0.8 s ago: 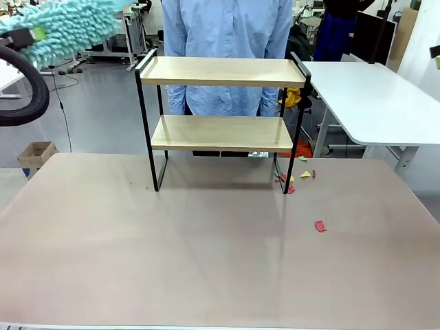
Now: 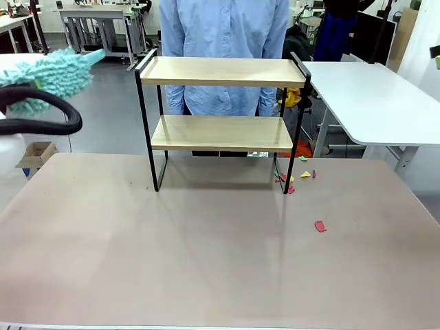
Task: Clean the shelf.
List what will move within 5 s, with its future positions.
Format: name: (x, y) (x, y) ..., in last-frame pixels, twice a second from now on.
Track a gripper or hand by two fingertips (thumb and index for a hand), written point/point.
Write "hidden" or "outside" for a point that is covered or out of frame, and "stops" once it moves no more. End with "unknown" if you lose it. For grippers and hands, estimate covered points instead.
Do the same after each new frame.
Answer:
turquoise microfiber duster: (45, 80) (61, 105) (67, 114) (67, 113) (69, 113) stops
human hand: outside outside outside outside (93, 78)/(109, 104) (95, 82)/(110, 103) (97, 85)/(110, 103) (98, 86)/(111, 102) (99, 86)/(112, 103) (102, 87)/(115, 104) (106, 91)/(117, 108)
robot's left gripper: (40, 82)/(34, 84) (51, 110)/(44, 111) (58, 116)/(51, 117) (57, 115)/(51, 116) (57, 115)/(51, 116) (57, 115)/(51, 116) (57, 115)/(51, 116) (63, 115)/(48, 119) (18, 78)/outside outside outside

